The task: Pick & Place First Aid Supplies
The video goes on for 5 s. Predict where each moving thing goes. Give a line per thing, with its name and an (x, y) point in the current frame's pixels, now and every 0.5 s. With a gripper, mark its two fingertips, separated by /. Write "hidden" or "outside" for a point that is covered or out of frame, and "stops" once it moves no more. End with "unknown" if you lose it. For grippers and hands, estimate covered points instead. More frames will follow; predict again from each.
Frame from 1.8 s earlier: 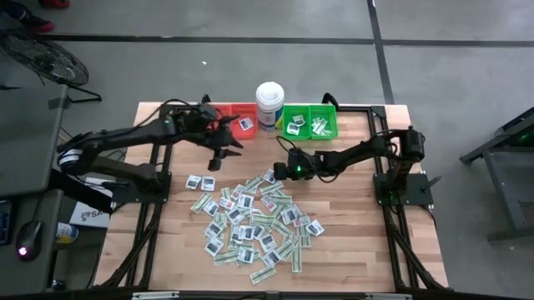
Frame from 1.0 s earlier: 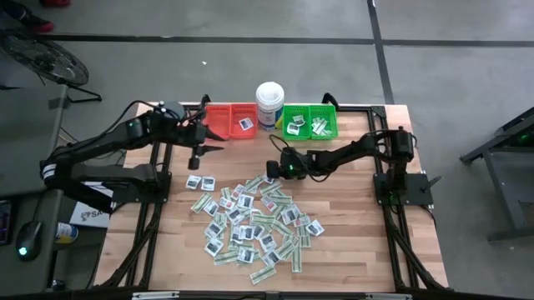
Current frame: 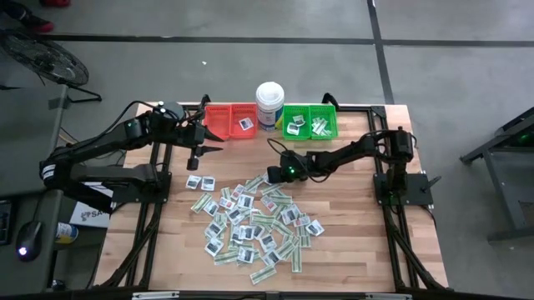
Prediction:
white square wipe packet: (270, 178) (271, 164) (271, 150) (275, 145) (278, 144) (277, 143) (274, 139) (270, 136) (270, 136) (271, 136) (267, 133)
robot's left gripper: (224, 141)/(223, 148) (224, 139)/(224, 146) (241, 141)/(240, 148) (264, 139)/(263, 148) (271, 136)/(271, 144) (272, 136)/(272, 145) (272, 135)/(272, 143) (273, 136)/(272, 143) (273, 139)/(273, 139) (273, 139)/(273, 139) (269, 133)/(269, 133)
robot's right gripper: (273, 178)/(273, 178) (273, 172)/(273, 172) (273, 153)/(273, 153) (281, 141)/(281, 141) (281, 143)/(281, 143) (282, 143)/(282, 143) (277, 141)/(277, 141) (276, 138)/(276, 138) (276, 138)/(276, 138) (275, 140)/(275, 139) (283, 133)/(287, 124)

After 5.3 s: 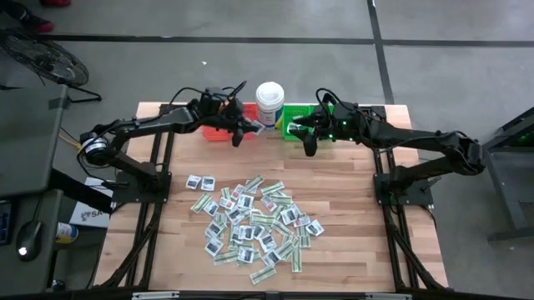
white square wipe packet: (258, 127) (245, 121) (243, 120) (243, 125) stops
robot's left gripper: (257, 127)/(257, 127) (243, 117)/(243, 117) (243, 120)/(243, 120) (242, 120)/(244, 122) (243, 113)/(245, 117) (242, 125)/(243, 132) (236, 133)/(235, 140) (220, 128)/(220, 137) (211, 131)/(212, 139) stops
robot's right gripper: (289, 130)/(293, 122) (290, 129)/(294, 121) (290, 129)/(295, 121) (290, 129)/(295, 121) (293, 135)/(297, 127) (298, 162)/(303, 156) (292, 181)/(298, 180) (279, 188)/(285, 188) (279, 187)/(285, 188) (271, 187)/(277, 187) (272, 185)/(275, 185)

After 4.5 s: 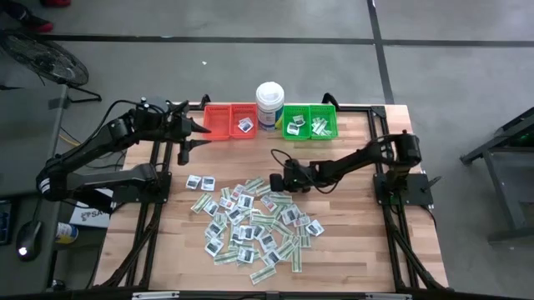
green-striped wrapped bandage: (268, 189) (266, 188) (264, 187) (266, 182) (270, 181) (270, 181) (270, 181) (270, 181) (271, 181) (272, 178) (280, 162)
robot's left gripper: (211, 132)/(211, 141) (211, 133)/(211, 141) (211, 133)/(211, 141) (211, 133)/(211, 141) (211, 133)/(211, 141) (208, 135)/(208, 144) (191, 136)/(191, 145) (189, 133)/(190, 142) stops
robot's right gripper: (271, 187)/(277, 187) (272, 185)/(275, 185) (274, 182)/(274, 182) (276, 172)/(276, 172) (278, 167)/(278, 167) (279, 176)/(279, 166) (278, 177)/(273, 167) (275, 179)/(269, 171) (279, 180)/(276, 176) (277, 176)/(276, 176) (285, 160)/(285, 160)

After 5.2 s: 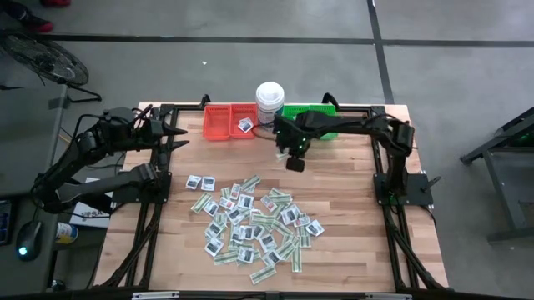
green-striped wrapped bandage: (285, 154) (307, 127) (320, 123) stops
robot's left gripper: (189, 132)/(190, 140) (188, 131)/(190, 139) (188, 129)/(190, 137) (188, 127)/(190, 136) (188, 127)/(190, 136) (187, 128)/(189, 136) (195, 137)/(196, 145) (208, 149)/(209, 156) (209, 158)/(211, 166) (209, 163)/(210, 171) (210, 174)/(210, 182)
robot's right gripper: (294, 154)/(294, 154) (322, 133)/(322, 133) (326, 121)/(326, 121) (325, 120)/(326, 120) (325, 122)/(330, 120) (324, 119)/(331, 115) (314, 118)/(320, 112) (300, 134)/(303, 127) (284, 164)/(283, 156) (264, 181)/(267, 176) (258, 180)/(262, 175)

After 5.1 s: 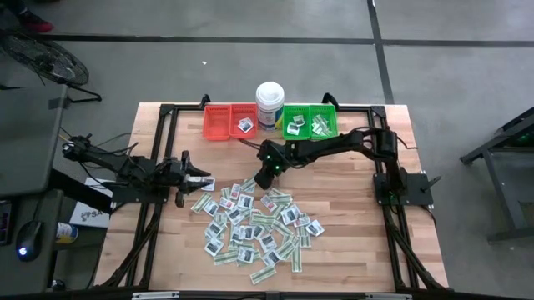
green-striped wrapped bandage: (249, 183) (249, 183) (249, 183) (250, 183) (250, 183) (251, 182) (256, 180) (286, 153) (315, 127) (322, 122) (321, 123)
robot's right gripper: (258, 177)/(262, 173) (255, 176)/(262, 172) (252, 183)/(260, 178) (252, 186)/(260, 181) (257, 182)/(260, 180) (259, 181)/(259, 181) (261, 175)/(261, 175) (298, 145)/(298, 145) (329, 120)/(329, 120) (328, 112)/(328, 112) (325, 115)/(325, 115)

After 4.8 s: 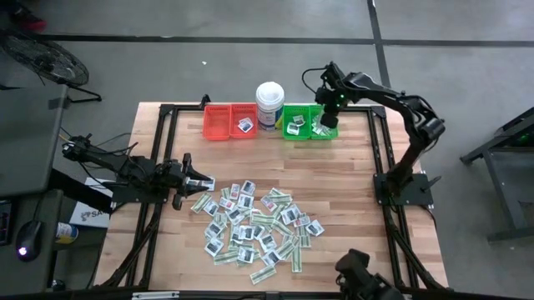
robot's right gripper: (326, 112)/(326, 112) (325, 115)/(325, 115) (324, 117)/(324, 117) (326, 120)/(326, 118) (326, 124)/(331, 116) (303, 150)/(307, 142) (291, 179)/(292, 170) (289, 193)/(289, 183) (289, 197)/(287, 188) (292, 200)/(290, 191) (289, 202)/(287, 193)

